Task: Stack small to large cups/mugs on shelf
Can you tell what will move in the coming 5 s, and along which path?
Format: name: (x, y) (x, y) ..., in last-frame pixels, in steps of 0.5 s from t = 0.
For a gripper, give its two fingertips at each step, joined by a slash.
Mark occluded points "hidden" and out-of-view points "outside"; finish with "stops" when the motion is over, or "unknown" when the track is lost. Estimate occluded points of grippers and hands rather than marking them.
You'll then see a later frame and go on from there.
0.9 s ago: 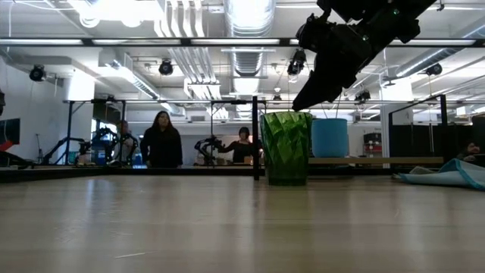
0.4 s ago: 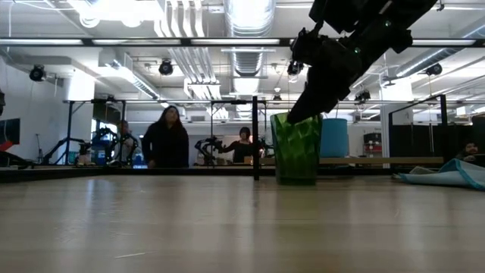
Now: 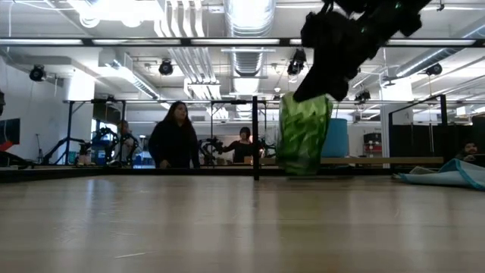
green textured cup: (303, 133) (349, 114) (377, 109) (377, 121) (375, 126) (377, 132) (380, 132) stops
robot's right gripper: (293, 102)/(293, 102) (346, 72)/(346, 72) (356, 93)/(357, 93) (360, 105)/(360, 105) (359, 115)/(359, 115) (360, 120)/(360, 120) (354, 113)/(359, 113) (380, 90)/(384, 90) (389, 12)/(391, 17) outside outside

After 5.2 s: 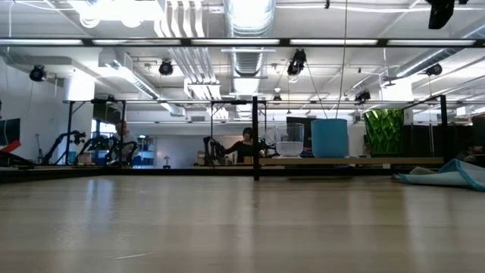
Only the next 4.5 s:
robot's left gripper: outside (140, 11)/(141, 8) (122, 47)/(122, 44) (128, 78)/(128, 75) (128, 79)/(128, 76) stops
robot's right gripper: outside (390, 13)/(388, 20) (374, 44)/(373, 49) (373, 51)/(372, 57) (371, 64)/(370, 70) (369, 81)/(369, 86) stops

